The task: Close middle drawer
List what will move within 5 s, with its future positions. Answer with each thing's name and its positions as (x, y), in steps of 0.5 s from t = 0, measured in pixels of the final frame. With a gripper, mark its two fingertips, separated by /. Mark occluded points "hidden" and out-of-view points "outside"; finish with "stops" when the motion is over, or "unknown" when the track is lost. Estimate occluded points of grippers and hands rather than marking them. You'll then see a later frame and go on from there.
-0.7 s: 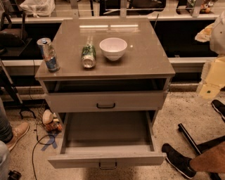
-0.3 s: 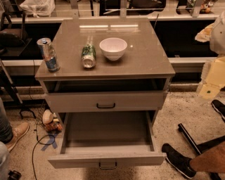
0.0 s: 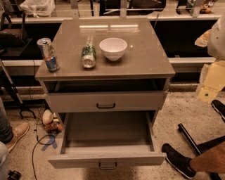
gray drawer with black handle: (107, 140) (107, 140) (107, 140) (107, 140) (107, 140) (107, 140) (107, 140) (107, 137) (107, 133) (107, 128) (107, 119)
robot gripper: (201, 101)/(195, 43) (178, 128)/(181, 87) (165, 143)/(171, 115) (156, 153)/(163, 134) (151, 160)/(155, 149) (147, 166)/(149, 161) (144, 172)/(145, 168) (142, 169)/(142, 166) (139, 165)/(140, 162) (137, 156)/(137, 153) (136, 146)/(135, 142)

